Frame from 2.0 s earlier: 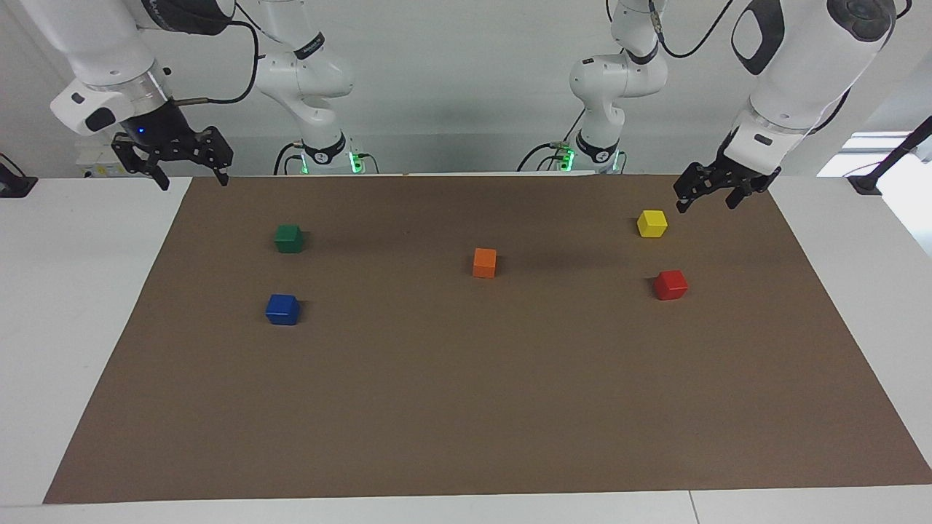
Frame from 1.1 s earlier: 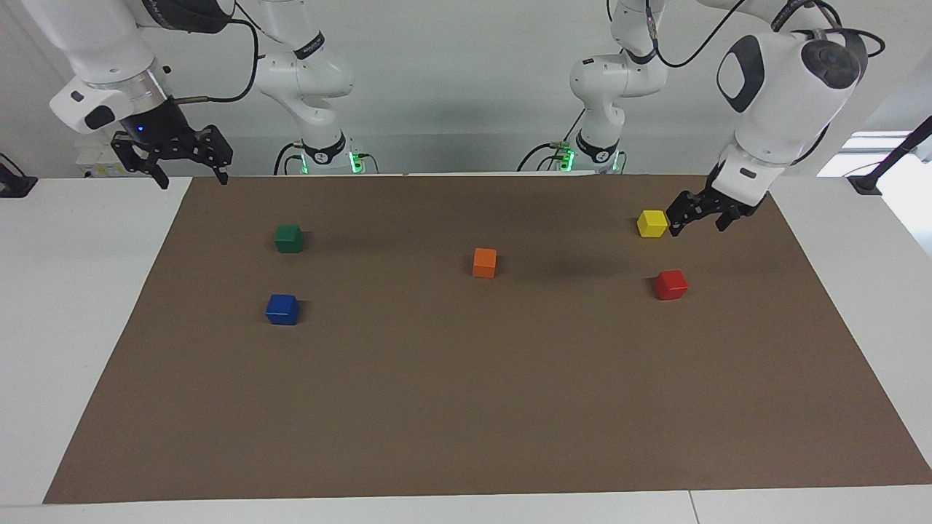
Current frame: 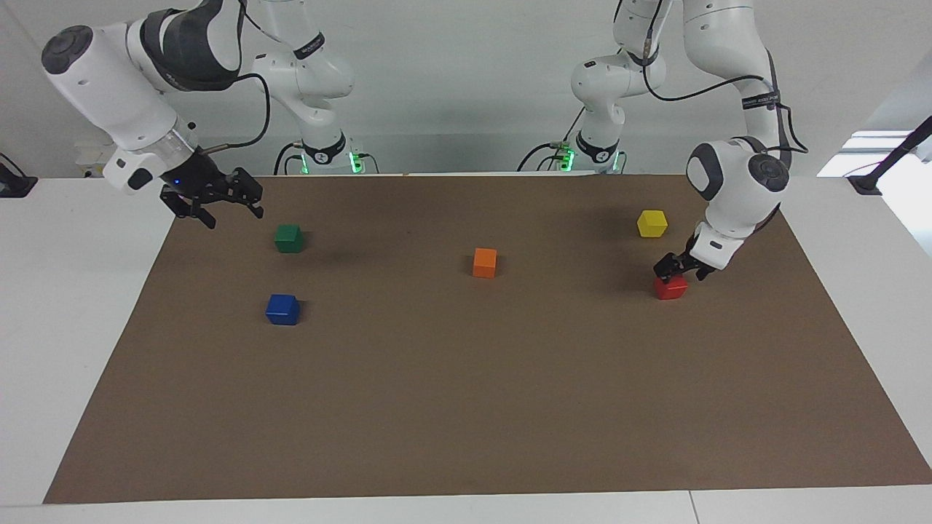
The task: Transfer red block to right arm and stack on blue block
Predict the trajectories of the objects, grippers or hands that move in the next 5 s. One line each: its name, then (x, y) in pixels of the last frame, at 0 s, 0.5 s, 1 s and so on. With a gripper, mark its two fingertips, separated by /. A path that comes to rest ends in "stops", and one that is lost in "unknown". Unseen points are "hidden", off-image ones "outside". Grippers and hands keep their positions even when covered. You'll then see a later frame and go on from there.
red block: (671, 285) (671, 285) (666, 284) (666, 284) (653, 270) (615, 236) (537, 185) (505, 189) (474, 183) stops
robot's left gripper: (665, 284)/(699, 278) (661, 286)/(696, 280) (648, 286)/(683, 281) (650, 288)/(670, 285) (649, 282)/(669, 276) (601, 236)/(614, 222) (531, 200)/(530, 180) (498, 207)/(491, 185) (466, 201)/(459, 182) stops
robot's right gripper: (214, 224)/(259, 214) (252, 248)/(280, 226) (303, 249)/(316, 219) (361, 229)/(360, 196) (393, 220)/(376, 191) (410, 214)/(391, 187) (427, 210)/(407, 182) (460, 201)/(439, 171) (488, 198)/(465, 172) (491, 191)/(474, 172) (491, 187)/(475, 171)

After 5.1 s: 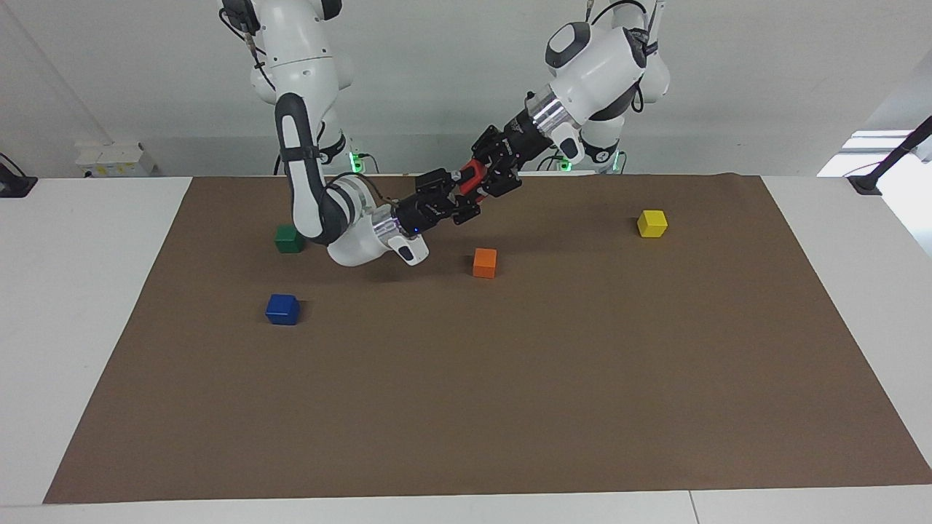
red block: (472, 183) (464, 190) (448, 201) (383, 201) (296, 239) (262, 276) (267, 299) (275, 303) stops
robot's left gripper: (474, 200)/(464, 174) (575, 207)/(561, 175) (656, 222)/(671, 201) (686, 234)/(727, 221) (683, 235)/(725, 223) (660, 221)/(704, 212) (677, 231)/(718, 220) (677, 226)/(719, 215) (677, 220)/(723, 215) (682, 220)/(730, 219) (682, 222)/(730, 220)
robot's right gripper: (491, 187)/(476, 171) (490, 187)/(476, 172) (459, 204)/(455, 187) (371, 218)/(380, 201) (286, 253)/(310, 244) (245, 281)/(272, 280) (258, 304)/(284, 305) (269, 309)/(293, 310) (268, 310)/(292, 311) (257, 308)/(298, 311) (228, 293)/(276, 294)

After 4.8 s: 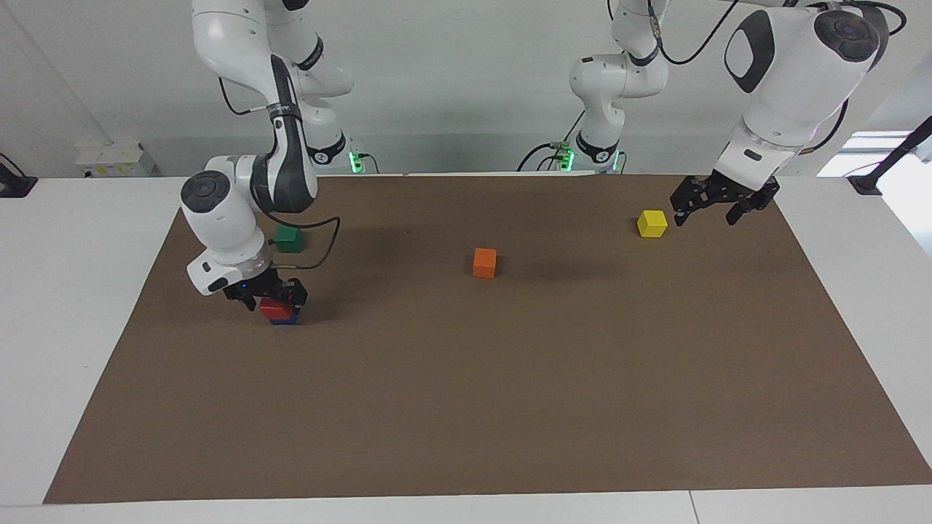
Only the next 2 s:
robot's right gripper: (250, 305)/(292, 309) (201, 269)/(254, 265) (175, 193)/(230, 190) (173, 186)/(228, 184) (175, 174)/(229, 173)

